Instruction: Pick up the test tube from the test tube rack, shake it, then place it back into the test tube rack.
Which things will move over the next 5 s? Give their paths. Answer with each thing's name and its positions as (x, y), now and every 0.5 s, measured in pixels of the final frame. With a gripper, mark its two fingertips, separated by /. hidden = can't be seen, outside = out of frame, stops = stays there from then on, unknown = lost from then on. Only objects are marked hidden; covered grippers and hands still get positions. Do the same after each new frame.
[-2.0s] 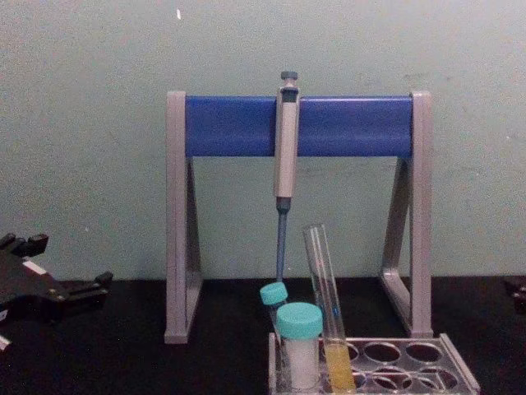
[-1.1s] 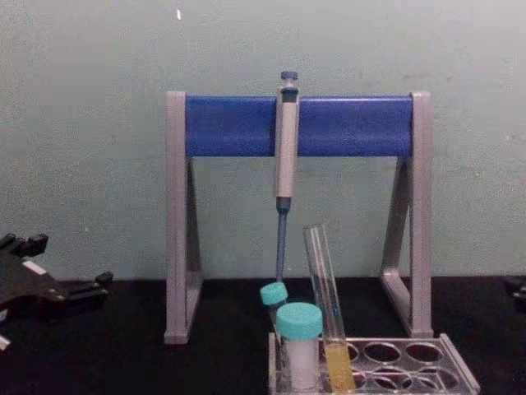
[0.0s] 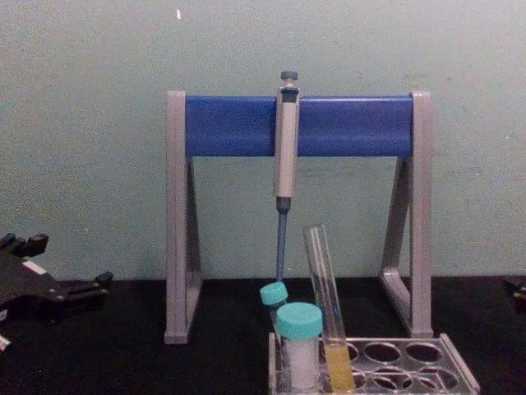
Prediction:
robot's right gripper: (509, 282)/outside (509, 282)/outside (508, 283)/outside (478, 285)/outside (404, 301)/(455, 263) (346, 316)/(391, 275) (306, 307)/(349, 268) (290, 300)/(332, 264) (289, 300)/(332, 264) (291, 297)/(329, 266) (302, 288)/(320, 273)

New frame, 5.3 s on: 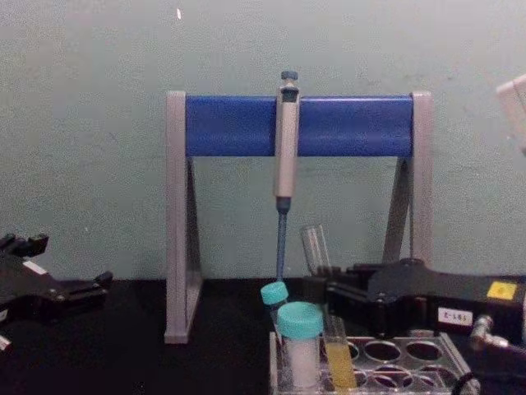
glass test tube with yellow liquid: (333, 327) (337, 321) (341, 315) (352, 277) (366, 231) (382, 224) (399, 225) (416, 227) (360, 222) (376, 203) (406, 198)
robot's right gripper: (308, 285)/(318, 276) (308, 285)/(318, 276) (316, 273)/(326, 265) (343, 249)/(353, 242) (355, 181)/(365, 175) (382, 151)/(394, 148) (393, 157)/(406, 154) (404, 175)/(417, 170) (349, 169)/(361, 165) (366, 147)/(379, 143) (392, 148)/(405, 144)

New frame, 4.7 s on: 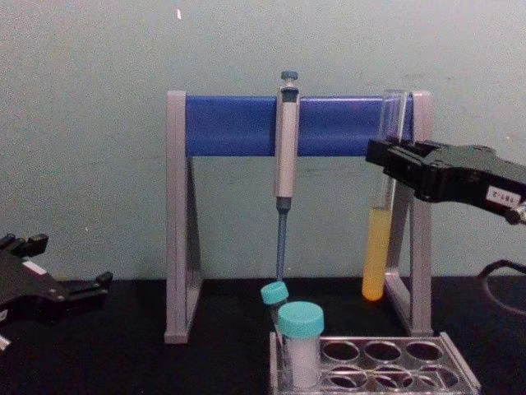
glass test tube with yellow liquid: (383, 195) (421, 200) (403, 227) (353, 207) (373, 199) (391, 200) (423, 212) (396, 232) (366, 205) (383, 198) (385, 199)
robot's right gripper: (374, 147)/(387, 143) (411, 150)/(424, 146) (391, 171)/(404, 166) (344, 153)/(356, 149) (367, 149)/(380, 146) (376, 150)/(389, 146) (425, 163)/(437, 158) (374, 182)/(387, 177) (356, 153)/(369, 149) (375, 150)/(388, 147) (378, 151)/(391, 147)

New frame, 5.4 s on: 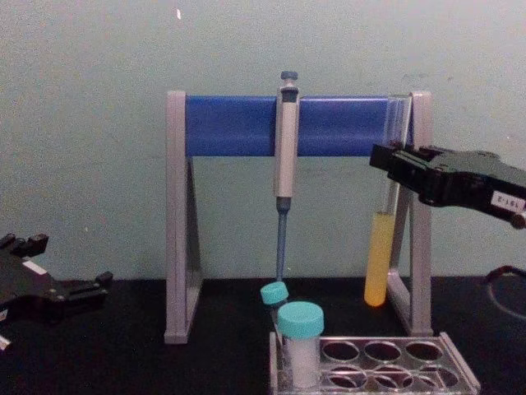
glass test tube with yellow liquid: (386, 201) (387, 203) (388, 204) (379, 221) (368, 246) (362, 262) (356, 280) (351, 303) (349, 318) (348, 326) (346, 327)
robot's right gripper: (378, 151)/(391, 148) (379, 152)/(392, 149) (382, 153)/(395, 150) (368, 164)/(379, 160) (358, 188)/(368, 183) (351, 205)/(362, 199) (344, 226)/(355, 220) (338, 254)/(349, 247) (336, 270)/(347, 263) (334, 281)/(345, 274) (335, 281)/(346, 274)

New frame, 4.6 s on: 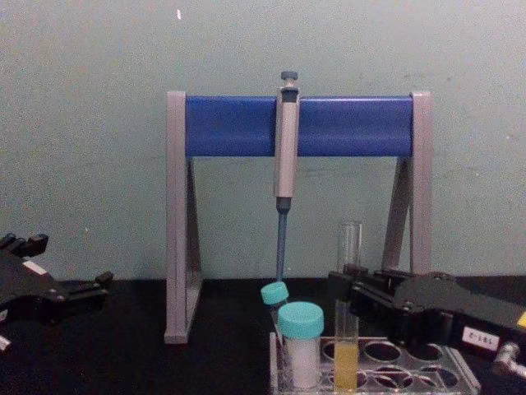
robot's right gripper: (334, 281)/(345, 274) (335, 281)/(346, 274) (321, 286)/(353, 268) (315, 292)/(361, 265) (326, 254)/(374, 228) (431, 168)/(495, 147) (479, 260)/outside (472, 326)/outside (470, 335)/outside stops

